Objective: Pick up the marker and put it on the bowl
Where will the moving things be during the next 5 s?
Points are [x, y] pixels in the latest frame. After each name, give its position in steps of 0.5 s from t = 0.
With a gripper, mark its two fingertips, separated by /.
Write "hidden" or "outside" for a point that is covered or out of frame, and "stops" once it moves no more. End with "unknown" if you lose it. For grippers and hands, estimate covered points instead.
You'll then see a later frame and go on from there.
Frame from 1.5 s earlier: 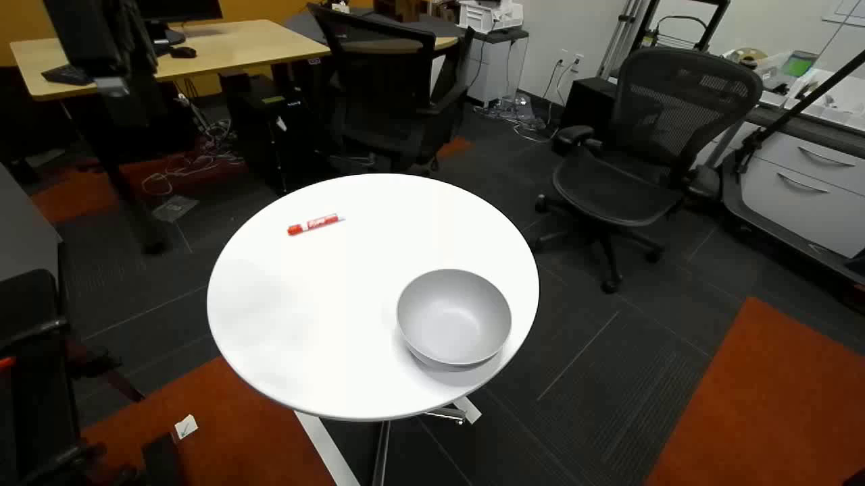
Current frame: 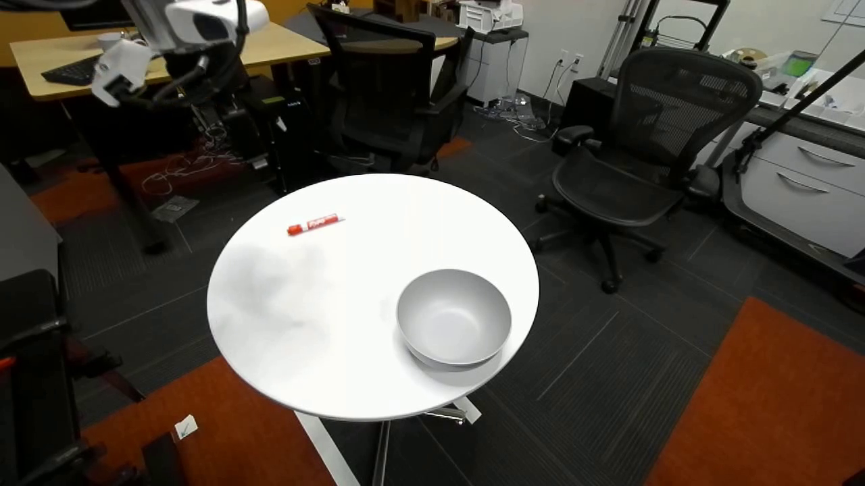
red and white marker: [316, 224] [316, 224] [316, 224] [316, 224] [316, 224] [316, 224] [322, 223] [355, 199] [400, 192] [421, 212] [432, 241]
gripper: [271, 177]/[256, 153] [303, 209]/[288, 184] [313, 209]/[300, 187] [327, 218]/[315, 197] [331, 229]/[320, 207] [331, 229]/[324, 216] [334, 224]/[331, 220] [368, 197]/[367, 192] [415, 189]/[415, 182] [444, 215]/[444, 206] [447, 245]/[447, 235]

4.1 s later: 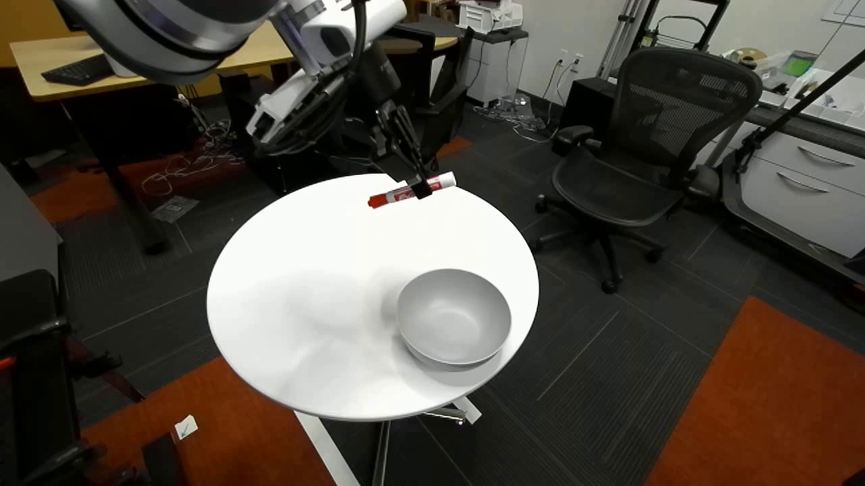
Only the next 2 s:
red and white marker: [412, 192] [424, 220] [435, 248] [450, 280] [442, 327]
gripper: [427, 192]/[427, 185] [445, 223]/[445, 213] [452, 255]/[452, 244] [466, 286]/[466, 276] [479, 301]/[481, 275]

